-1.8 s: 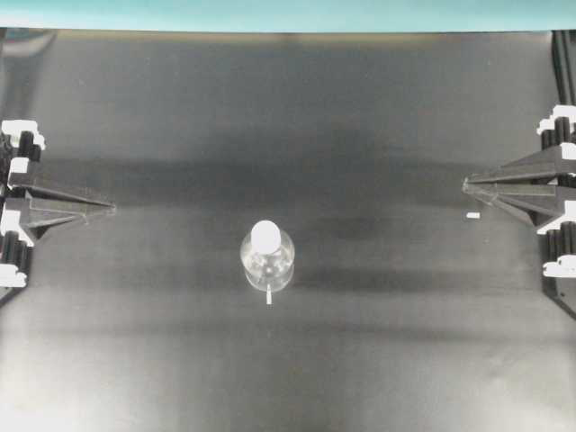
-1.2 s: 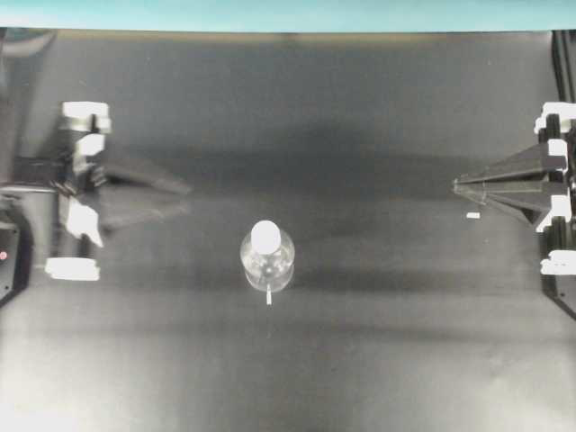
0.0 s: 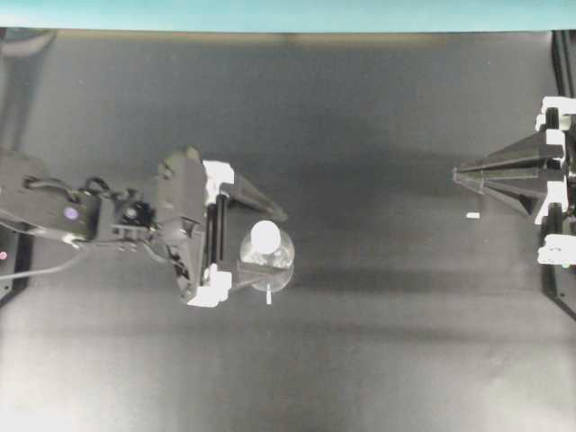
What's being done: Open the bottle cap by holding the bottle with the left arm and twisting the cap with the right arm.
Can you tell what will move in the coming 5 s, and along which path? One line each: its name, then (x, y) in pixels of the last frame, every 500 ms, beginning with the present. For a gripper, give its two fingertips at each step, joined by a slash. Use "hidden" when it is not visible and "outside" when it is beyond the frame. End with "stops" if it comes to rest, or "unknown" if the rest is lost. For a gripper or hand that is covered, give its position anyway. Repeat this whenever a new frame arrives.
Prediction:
robot's left gripper: (300, 202)/(298, 269) (293, 229)/(292, 288) (282, 236)/(281, 293) (279, 240)/(279, 297) (277, 245)/(277, 296) (277, 247)/(277, 294) stops
robot's right gripper: (463, 179)/(464, 170) (463, 180)/(463, 172) (462, 183)/(462, 174) (462, 184)/(462, 176) (462, 189)/(462, 181) (456, 213)/(456, 205) (395, 252)/(409, 192) (277, 236)/(319, 190) (240, 234)/(293, 197) (240, 252)/(289, 215) (252, 249)/(277, 228)

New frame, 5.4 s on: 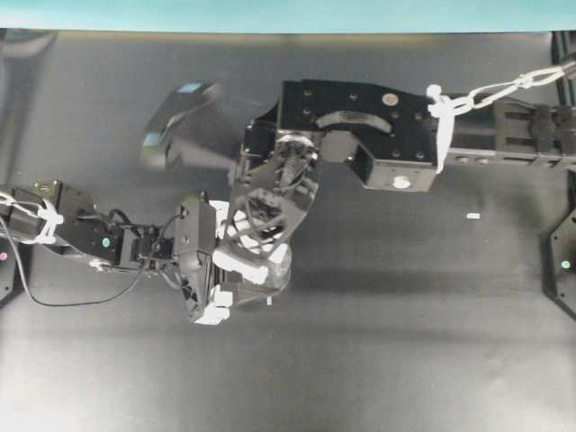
robot's right gripper: (256, 253)/(270, 224) (267, 255)/(259, 224) (268, 256)/(256, 225) (266, 256)/(253, 225) (275, 266)/(252, 210) (249, 245)/(284, 188) (233, 246)/(282, 200) (244, 257)/(288, 214) (254, 250)/(276, 226) (261, 256)/(266, 224) (270, 260)/(256, 230)

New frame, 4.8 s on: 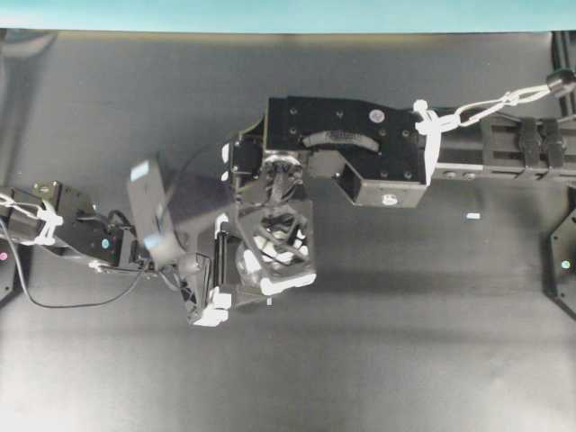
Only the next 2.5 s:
robot's right gripper: (267, 260)/(259, 228) (270, 260)/(255, 231) (271, 261)/(256, 231) (279, 276)/(251, 218) (291, 265)/(272, 194) (285, 258)/(272, 182)

